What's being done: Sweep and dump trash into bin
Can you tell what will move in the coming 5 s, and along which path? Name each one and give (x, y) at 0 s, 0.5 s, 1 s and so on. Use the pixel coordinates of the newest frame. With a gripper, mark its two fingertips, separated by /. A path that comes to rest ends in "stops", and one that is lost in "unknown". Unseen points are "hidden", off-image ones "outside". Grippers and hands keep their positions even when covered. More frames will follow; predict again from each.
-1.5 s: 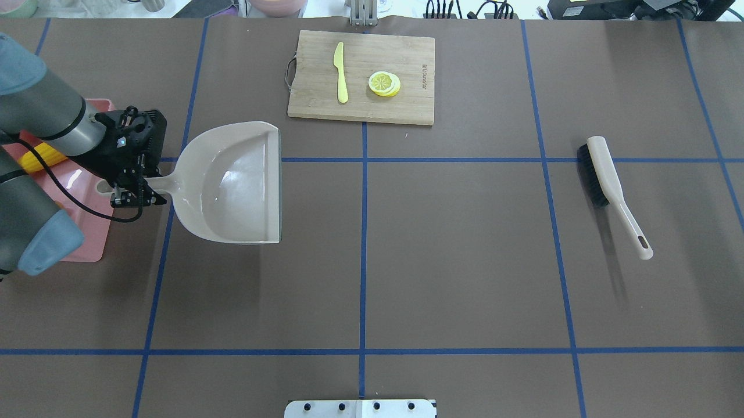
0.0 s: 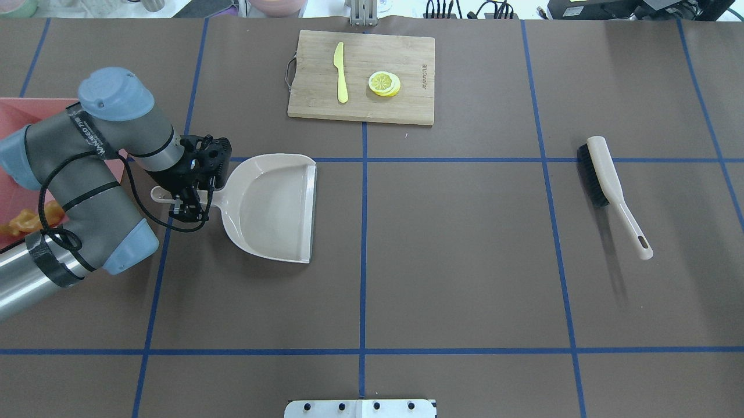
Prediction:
robot's left gripper: (211, 201)/(207, 219) (198, 166)/(191, 204) (163, 120)/(166, 159) (81, 75)/(107, 106) outside/(34, 108) outside outside outside stops

